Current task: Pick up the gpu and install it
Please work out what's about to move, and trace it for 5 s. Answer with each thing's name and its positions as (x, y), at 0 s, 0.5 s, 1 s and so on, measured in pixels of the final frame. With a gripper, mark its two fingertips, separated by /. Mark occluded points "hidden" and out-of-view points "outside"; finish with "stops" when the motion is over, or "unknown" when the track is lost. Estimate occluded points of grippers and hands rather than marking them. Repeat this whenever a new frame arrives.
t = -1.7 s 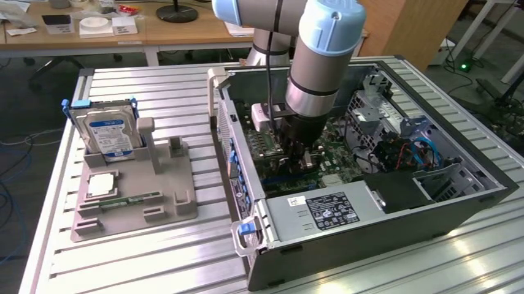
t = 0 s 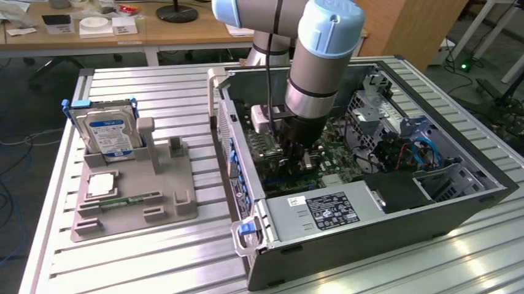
gripper: (286, 169)/(289, 176) (286, 170)/(289, 178) (286, 171)/(289, 178) (286, 171)/(289, 178) (285, 169)/(289, 179) (286, 167)/(290, 176) (288, 161)/(292, 171) (290, 156)/(294, 166) (291, 151)/(295, 161) (292, 151)/(295, 160) (293, 155)/(294, 155)

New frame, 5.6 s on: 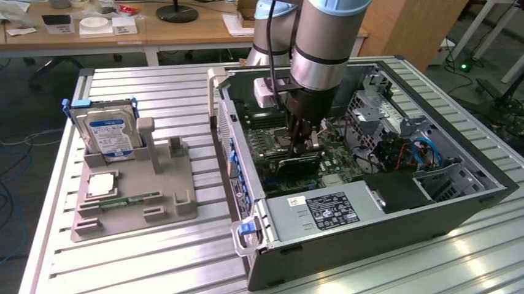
gripper: (293, 155)/(294, 155) (293, 155)/(294, 155) (293, 155)/(294, 155) (291, 156)/(291, 156) (289, 153)/(289, 153) (282, 153)/(282, 153) (276, 154)/(276, 154) (271, 153)/(271, 153) (266, 152)/(266, 152) (259, 154)/(259, 154) (255, 154)/(255, 154)

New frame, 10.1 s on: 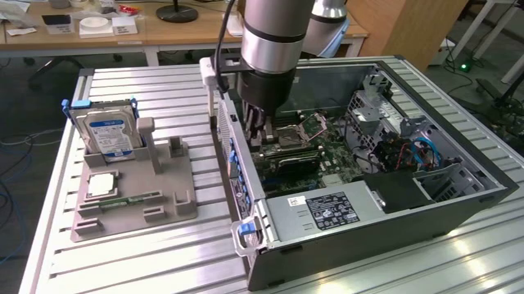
gripper: (252, 150)/(252, 150) (251, 151)/(251, 151) (250, 153)/(250, 153) (252, 154)/(252, 154) (258, 153)/(258, 153) (263, 152)/(263, 152) (272, 151)/(272, 152) (279, 153)/(279, 153) (280, 155)/(280, 155) stops

